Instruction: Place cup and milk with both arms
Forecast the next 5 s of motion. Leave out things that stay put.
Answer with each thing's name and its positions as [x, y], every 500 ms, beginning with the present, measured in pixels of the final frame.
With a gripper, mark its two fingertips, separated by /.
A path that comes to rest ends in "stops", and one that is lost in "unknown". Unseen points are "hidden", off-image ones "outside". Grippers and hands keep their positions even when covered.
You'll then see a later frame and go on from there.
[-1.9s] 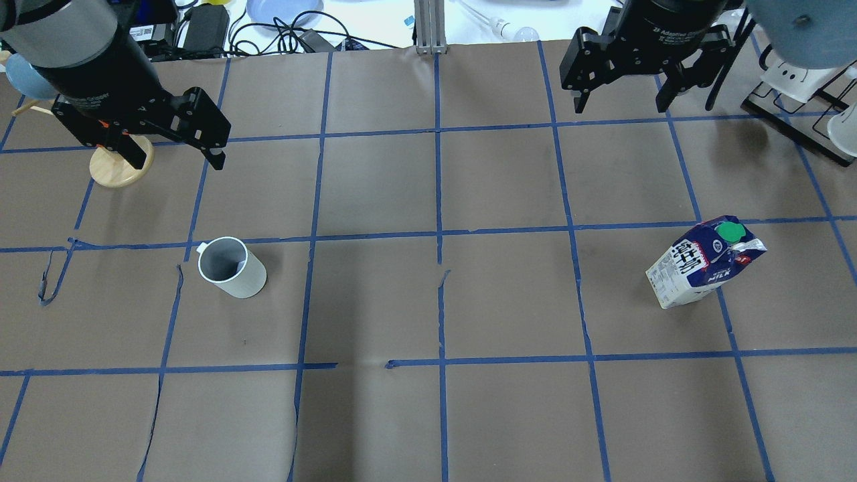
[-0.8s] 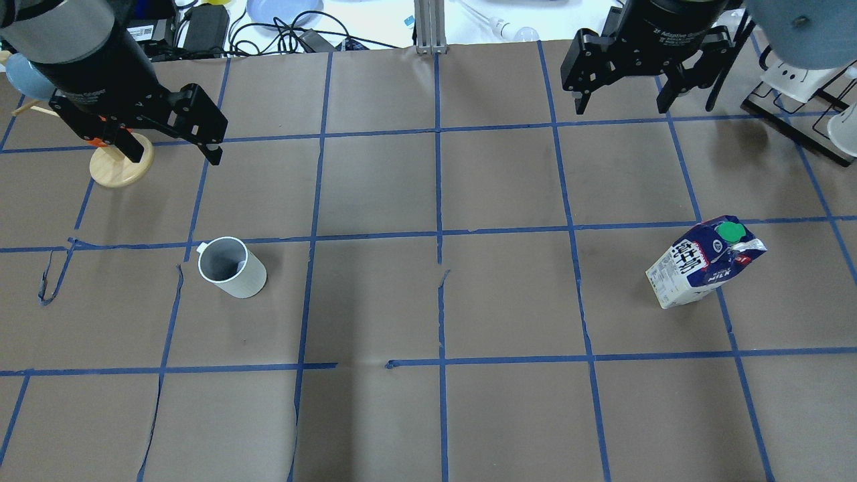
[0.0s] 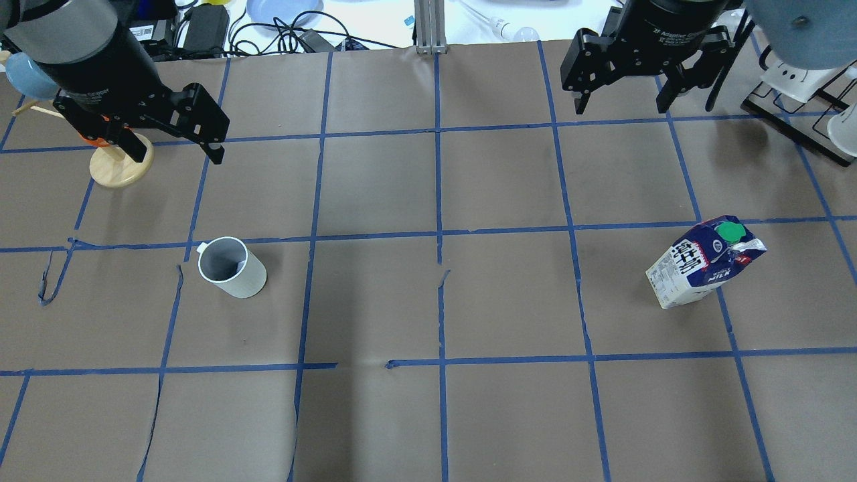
white mug: [233, 268] [233, 268] [233, 268] [233, 268] [233, 268] [233, 268] [234, 262] [240, 231] [246, 199] [308, 182] [374, 166]
robot's left gripper: [146, 157]/[217, 158] [150, 158]/[222, 157] [157, 169]/[225, 165] [131, 214]/[191, 201] [155, 269]/[208, 250] [169, 284]/[218, 263] [184, 286]/[228, 266] [211, 271]/[216, 268] [222, 217]/[224, 216] [282, 174]/[284, 173] [356, 183]/[358, 181]

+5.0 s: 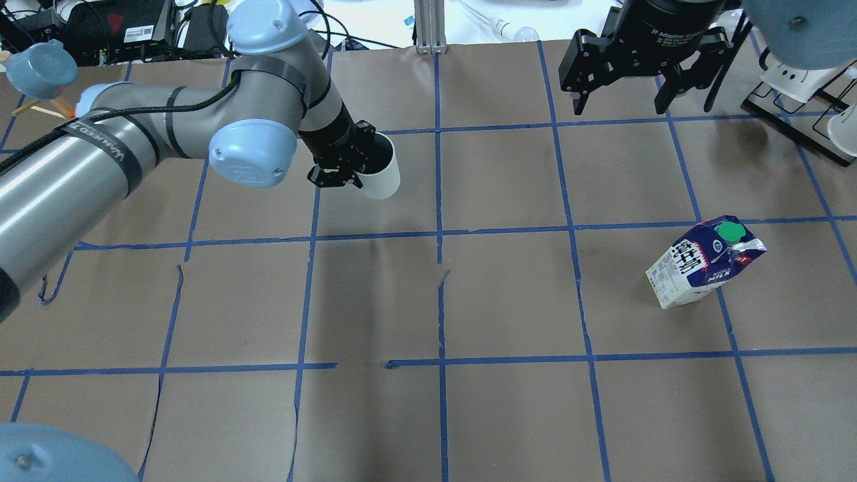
white mug: [374, 166] [394, 180] [415, 195] [431, 207] stops
blue and white milk carton: [704, 262] [704, 262] [704, 262] [704, 262] [704, 262] [704, 262] [704, 262] [707, 261] [698, 226] [599, 170] [522, 162]
robot's left gripper: [356, 183]/[358, 181] [398, 206]/[400, 204] [413, 217]/[415, 216] [421, 223]/[424, 219] [407, 218]/[434, 186] [363, 163]/[407, 134] [293, 127]/[346, 112] [208, 135]/[271, 128] [165, 151]/[234, 144] [154, 185]/[220, 173] [166, 188]/[233, 178]
robot's right gripper: [580, 107]/[655, 107] [580, 108]/[655, 108] [583, 110]/[658, 109] [588, 131]/[660, 127] [644, 163]/[710, 155] [692, 209]/[749, 199] [702, 244]/[752, 233] [714, 246]/[742, 239] [704, 209]/[728, 205] [606, 144]/[630, 142] [515, 141]/[538, 142]

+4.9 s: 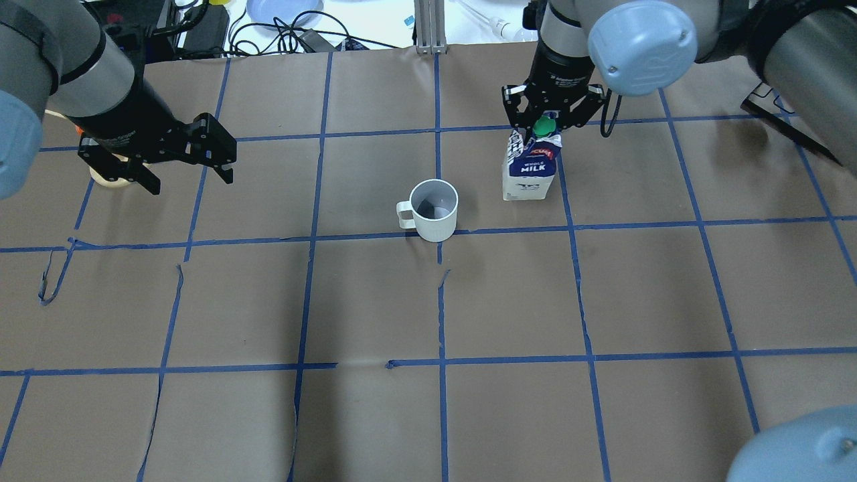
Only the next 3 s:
blue and white milk carton: [532, 159] [499, 172] [481, 193] stops
robot's left gripper: [161, 188]/[228, 177] [171, 188]/[238, 179] [172, 190]/[240, 181] [183, 191]/[250, 183] stops
robot's right gripper: [529, 139]/[552, 139] [490, 153]/[513, 154] [475, 174]/[497, 175] [471, 177]/[505, 178] [482, 148]/[544, 150] [513, 145]/[590, 146] [552, 135]/[633, 136]

